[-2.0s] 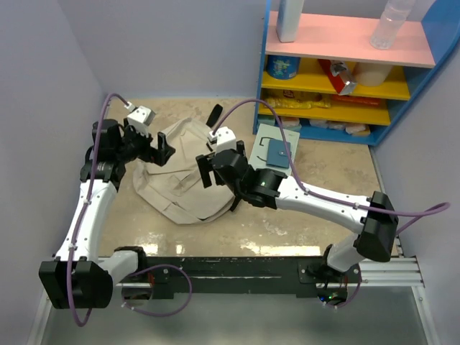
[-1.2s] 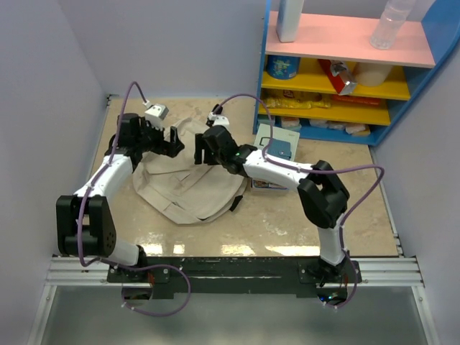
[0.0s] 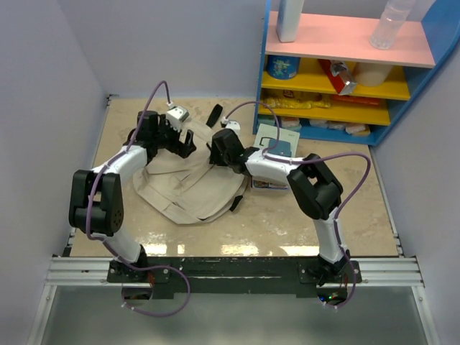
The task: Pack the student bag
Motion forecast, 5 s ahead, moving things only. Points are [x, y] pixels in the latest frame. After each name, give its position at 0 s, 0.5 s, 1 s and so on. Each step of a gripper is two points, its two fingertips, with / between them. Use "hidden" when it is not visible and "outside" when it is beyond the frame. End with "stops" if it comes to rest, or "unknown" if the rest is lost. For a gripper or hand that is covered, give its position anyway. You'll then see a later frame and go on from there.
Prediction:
beige backpack: [188, 174] [188, 174] [188, 174] [188, 174] [188, 174] [188, 174] [188, 182] [188, 190] [188, 193] stops
robot's left gripper: [178, 136]/[196, 148] [195, 131]/[209, 143] [165, 108]/[185, 119] [170, 112]/[188, 124] [173, 113]/[190, 126] [175, 115]/[187, 124] [172, 139]/[177, 142] [155, 147]/[170, 156] [180, 127]/[188, 145] [185, 141]/[183, 160] [196, 148]/[194, 159]
robot's right gripper: [211, 157]/[221, 158] [220, 168]/[228, 169] [200, 134]/[214, 131] [206, 150]/[215, 146] [204, 146]/[211, 143] [208, 148]/[208, 148] [208, 147]/[208, 147] [198, 162]/[198, 162] [199, 159]/[199, 159] stops

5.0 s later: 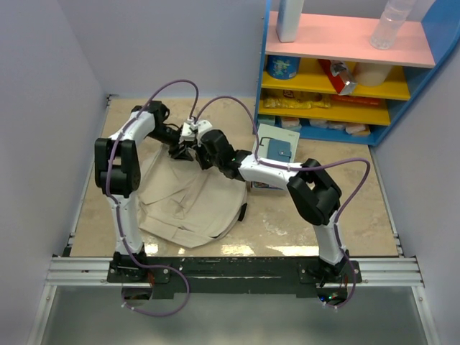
robot's left gripper: [196, 148]/[194, 159] [197, 160]/[197, 160] [197, 164]/[197, 164] [197, 158]/[197, 159] [194, 148]/[196, 153] [184, 136]/[189, 144] [191, 164]/[195, 172] [190, 156]/[195, 163] [239, 137]/[243, 146] [255, 137]/[260, 146] [269, 139]/[273, 148]
robot's right gripper: [197, 157]/[197, 157] [200, 163]/[200, 163] [192, 174]/[192, 174] [176, 205]/[176, 205] [168, 222]/[177, 214] [186, 195]/[198, 187] [193, 190]/[203, 186] [214, 161]/[231, 157] [276, 149]/[293, 153] [280, 150]/[295, 155] [283, 155]/[298, 161]

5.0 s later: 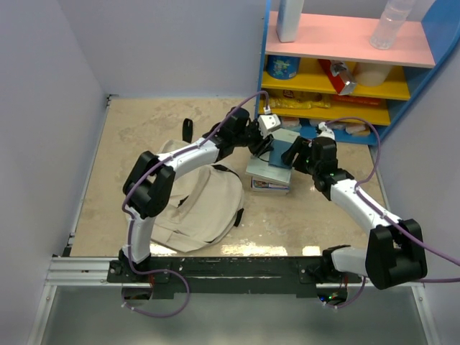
beige backpack: [185, 199] [185, 199] [185, 199] [185, 199] [185, 199] [185, 199] [184, 197] [183, 194] [185, 189] stops
blue wallet: [281, 154] [287, 158] [288, 157] [277, 152] [247, 163] [238, 170] [238, 169] [237, 168] [219, 174] [199, 179] [195, 184]
robot's left gripper: [269, 139]/[273, 148] [276, 144]/[280, 154] [269, 140]/[275, 151] [203, 146]/[210, 156] [182, 176]/[190, 185] [179, 181]/[187, 192] [184, 187]/[191, 199] [182, 188]/[184, 191] [182, 183]/[182, 183] [179, 175]/[179, 175] [177, 175]/[178, 175]
robot's right gripper: [283, 155]/[298, 161] [283, 156]/[296, 161] [292, 155]/[293, 156] [282, 151]/[283, 151] [251, 160]/[252, 160] [241, 167]/[242, 167] [241, 166]/[242, 166] [241, 165]/[242, 165] [222, 171]/[224, 171] [199, 173]/[201, 173] [197, 180]/[199, 181]

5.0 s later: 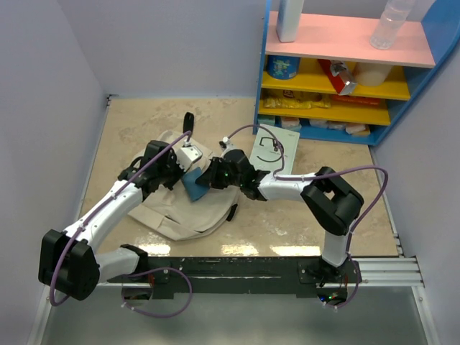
beige backpack: [183, 188] [184, 189] [185, 193] [185, 194] [187, 198] stops
robot's left gripper: [177, 175]/[177, 176] [184, 181]/[184, 182] [189, 185]/[190, 185] [191, 183]/[191, 184] [191, 184]/[191, 184] [195, 188]/[195, 188] [194, 184]/[194, 184] [194, 184]/[194, 185] [194, 185]/[195, 185] [194, 185]/[194, 186] [193, 183]/[196, 190]
robot's right gripper: [198, 182]/[199, 182] [195, 181]/[196, 182] [194, 175]/[195, 176] [191, 171]/[192, 171] [175, 170]/[188, 176] [189, 175]/[205, 178] [206, 184]/[208, 184] [206, 172]/[206, 172] [192, 181]/[192, 181] [193, 182]/[202, 183] [208, 172]/[217, 173]

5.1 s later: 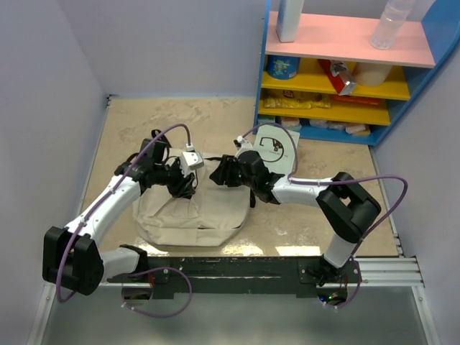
beige backpack: [190, 200] [190, 200] [190, 200] [190, 200] [190, 200] [190, 200] [187, 195] [185, 189] [184, 182] [180, 181] [181, 179]
robot's left gripper: [191, 183]/[195, 191] [173, 176]/[177, 184] [172, 200]/[172, 203] [155, 201]/[156, 204] [147, 190]/[149, 194] [138, 190]/[143, 194] [152, 171]/[152, 172] [141, 139]/[147, 143] [160, 186]/[163, 191] [161, 182]/[167, 195] [167, 188]/[167, 188]
robot's right gripper: [210, 176]/[220, 176] [208, 184]/[218, 180] [185, 190]/[193, 179] [182, 202]/[188, 189] [184, 205]/[188, 197] [185, 199]/[185, 199] [183, 200]/[183, 200] [181, 183]/[181, 183] [171, 175]/[171, 175] [166, 174]/[166, 174] [167, 174]/[167, 174]

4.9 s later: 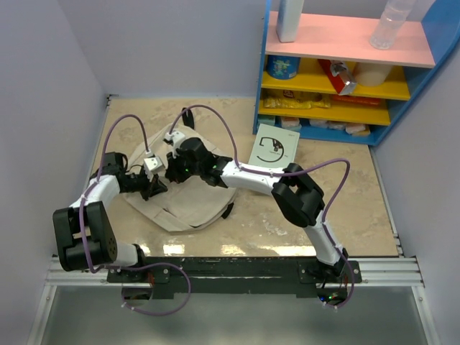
robot's left gripper: [167, 188]/[167, 188] [166, 185]/[166, 186] [165, 183]/[169, 191] [168, 177]/[171, 185] [170, 179]/[172, 183] [171, 183]/[171, 183] [171, 183]/[171, 183] [170, 187]/[170, 187] [168, 189]/[168, 189] [164, 186]/[165, 190] [175, 152]/[179, 161]
robot's right gripper: [166, 175]/[166, 175] [171, 167]/[171, 167] [175, 162]/[175, 162] [172, 163]/[172, 163] [169, 167]/[169, 167] [172, 166]/[172, 166] [177, 165]/[177, 165] [196, 149]/[196, 149] [202, 142]/[202, 142] [209, 133]/[222, 130] [217, 154]/[226, 151]

